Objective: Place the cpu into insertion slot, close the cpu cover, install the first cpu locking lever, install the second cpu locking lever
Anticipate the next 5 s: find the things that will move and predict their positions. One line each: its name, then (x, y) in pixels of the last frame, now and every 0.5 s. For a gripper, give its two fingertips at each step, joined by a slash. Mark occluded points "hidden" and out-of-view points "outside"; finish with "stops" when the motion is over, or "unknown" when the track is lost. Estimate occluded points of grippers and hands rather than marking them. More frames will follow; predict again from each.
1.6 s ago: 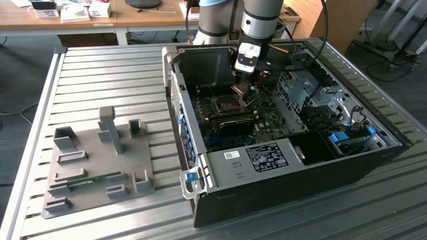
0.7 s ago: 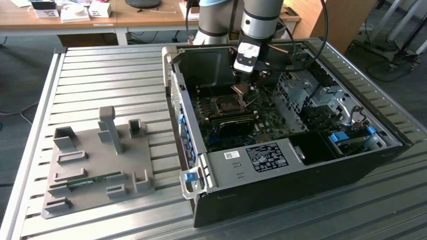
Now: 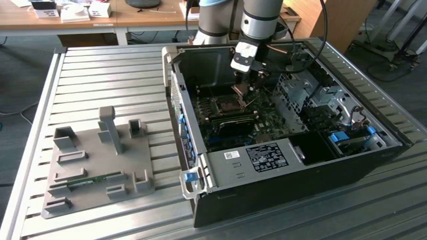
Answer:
gripper: (251, 93)/(241, 83) (250, 93)/(241, 84) (250, 93)/(241, 84) (246, 94)/(237, 84) (246, 94)/(237, 84) (246, 94)/(238, 84) (246, 95)/(239, 85) (245, 95)/(239, 85) stops

